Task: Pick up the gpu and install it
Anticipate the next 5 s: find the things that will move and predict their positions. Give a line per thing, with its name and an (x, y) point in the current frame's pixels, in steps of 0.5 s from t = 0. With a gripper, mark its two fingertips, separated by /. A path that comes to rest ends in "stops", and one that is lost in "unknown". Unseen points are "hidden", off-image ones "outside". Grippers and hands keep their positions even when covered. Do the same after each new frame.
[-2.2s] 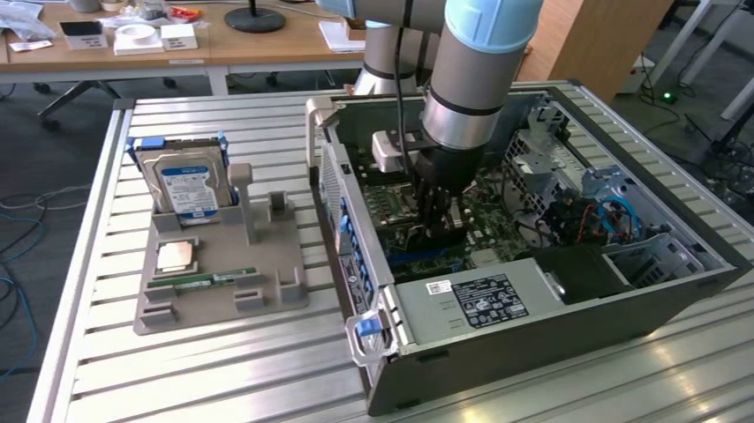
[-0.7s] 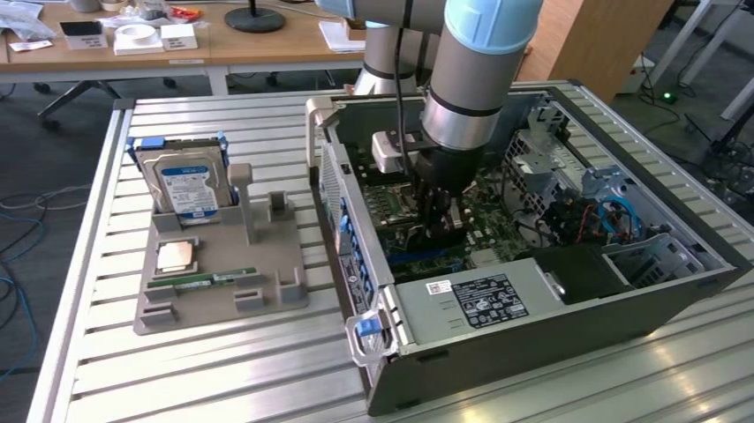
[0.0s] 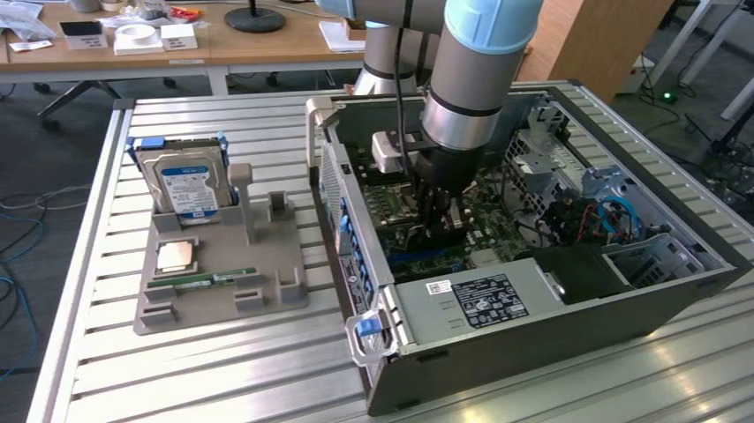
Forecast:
black robot gripper: (430, 234)/(428, 228) (430, 234)/(428, 228) (431, 236)/(427, 225) (432, 241)/(425, 221) (433, 240)/(425, 218) (434, 239)/(425, 215) (435, 237)/(425, 211) stops

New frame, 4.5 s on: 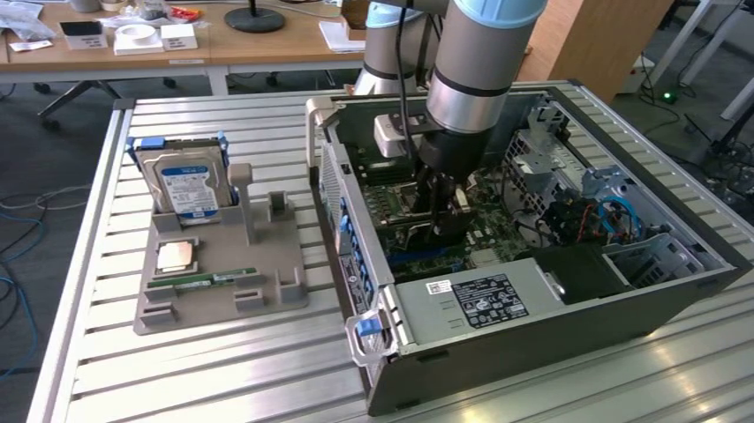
black robot gripper: (437, 230)/(426, 206) (437, 230)/(426, 206) (437, 230)/(426, 206) (437, 230)/(426, 206) (436, 227)/(428, 209) (434, 223)/(430, 214) (434, 222)/(431, 216) stops

